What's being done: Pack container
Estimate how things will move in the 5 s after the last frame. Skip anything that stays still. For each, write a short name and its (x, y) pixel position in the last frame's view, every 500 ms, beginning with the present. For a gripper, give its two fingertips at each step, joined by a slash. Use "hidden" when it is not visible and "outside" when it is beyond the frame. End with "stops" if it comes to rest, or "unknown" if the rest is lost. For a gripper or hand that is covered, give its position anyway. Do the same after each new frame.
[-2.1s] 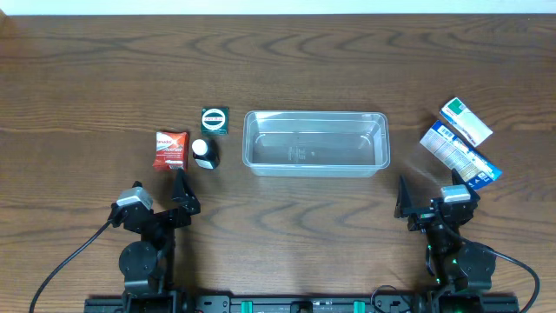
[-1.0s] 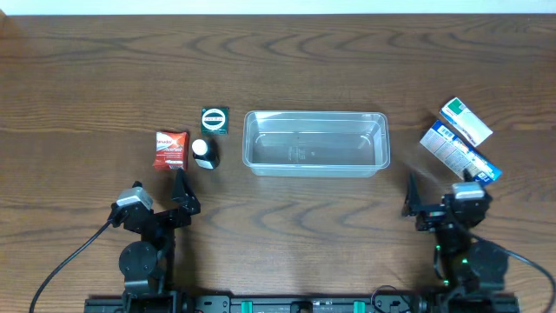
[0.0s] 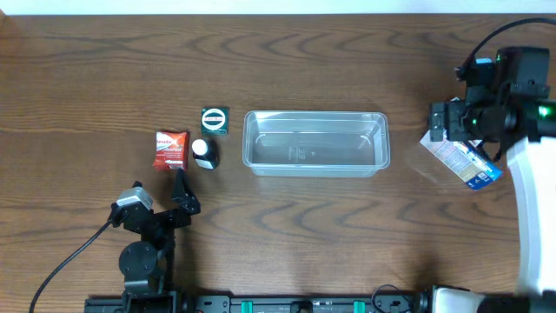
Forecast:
blue Kool Fever box: (460, 155) (460, 155) (459, 157) (456, 162) (462, 144) (367, 90) (349, 116) (342, 121) (334, 126) (330, 129) (330, 136)
robot's right gripper: (430, 120)/(480, 118) (434, 142)/(477, 146) (446, 148)/(469, 151) (460, 152)/(460, 152) (465, 127)/(465, 127) (376, 94)/(376, 94) (352, 114)/(352, 114) (342, 125)/(342, 125) (328, 125)/(328, 125) stops

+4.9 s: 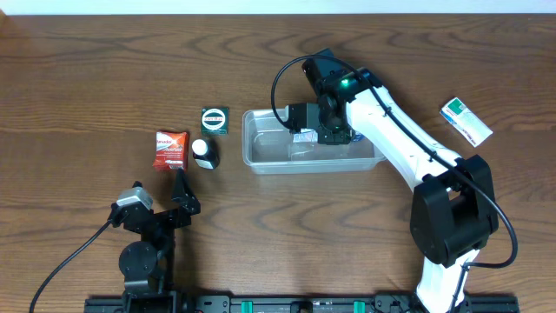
blue Kool Fever box: (330, 135) (332, 141) (331, 149) (332, 146) (332, 146) (332, 146) (335, 147) (338, 147) (341, 146) stops
robot's right gripper: (327, 129)/(327, 129) (330, 148)/(331, 126) (329, 161)/(330, 122) (304, 140)/(323, 104) (283, 131)/(288, 129) (285, 150)/(285, 150) (287, 150)/(290, 149) (281, 151)/(299, 148) (278, 147)/(302, 142) (338, 84)/(378, 83) (453, 85)/(498, 85)

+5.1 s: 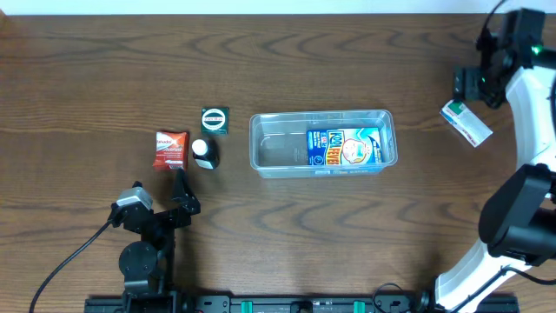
white and green box: (466, 122) (466, 122) (465, 122) (466, 118) (469, 107) (472, 96) (406, 64) (362, 114) (361, 137) (359, 151) (358, 153)
robot's right gripper: (459, 93)/(502, 92) (452, 121)/(493, 109) (452, 130)/(488, 120) (453, 133)/(478, 128) (459, 131)/(472, 130) (467, 99)/(480, 98) (392, 87)/(405, 80) (362, 131)/(374, 121) (359, 152)/(371, 142) (357, 158)/(371, 141) (351, 142)/(357, 137)

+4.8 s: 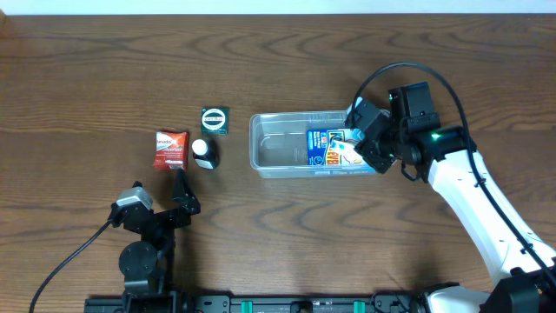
robot's left gripper: (140, 183)/(179, 171) (140, 183)/(179, 171) (140, 183)/(179, 171) (140, 183)/(179, 171) (140, 183)/(179, 171) (140, 183)/(179, 171) (140, 183)/(179, 171) (140, 183)/(179, 171) (158, 185)/(197, 178) (150, 134)/(197, 130) (160, 133)/(202, 131)
robot's right gripper: (355, 148)/(366, 135) (347, 139)/(347, 139) (342, 143)/(342, 143) (347, 131)/(347, 131) (352, 138)/(352, 138) (343, 146)/(343, 146) (368, 86)/(394, 81) (441, 85)/(487, 98) (441, 90)/(486, 103) stops

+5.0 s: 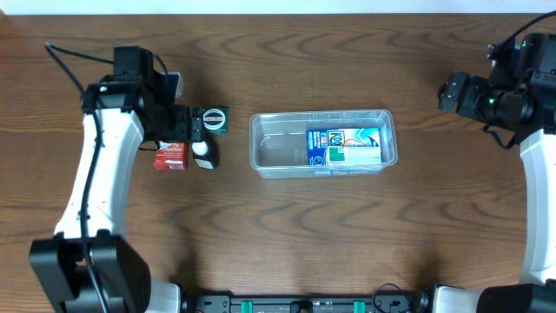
red Panadol box: (171, 150) (171, 150) (171, 150) (170, 151) (169, 144) (179, 97) (276, 93) (288, 116) (289, 133) (293, 142) (292, 145)
robot's left gripper: (160, 133)/(202, 131) (134, 143)/(175, 134) (148, 157)/(185, 151) (156, 161)/(184, 156) (156, 162)/(180, 156) (177, 109)/(199, 98) (267, 102)/(292, 102) (276, 120)/(305, 118) (275, 138)/(302, 136) (280, 146)/(305, 144) (279, 151)/(304, 148)

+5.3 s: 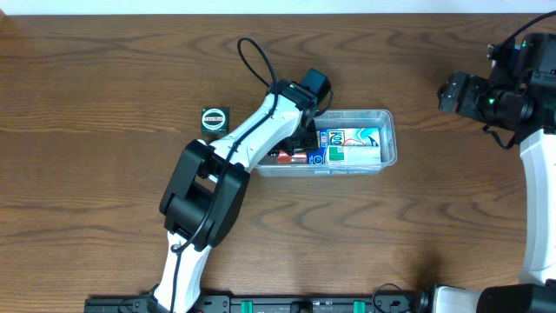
robot's left gripper: (279, 151)/(304, 148) (279, 151)/(304, 148) (277, 151)/(306, 148) (276, 150)/(305, 147) (276, 149)/(305, 146) (280, 152)/(309, 148) (281, 140)/(311, 136) (282, 125)/(314, 124) (185, 84)/(227, 78) (184, 96)/(223, 95) (190, 111)/(226, 111)

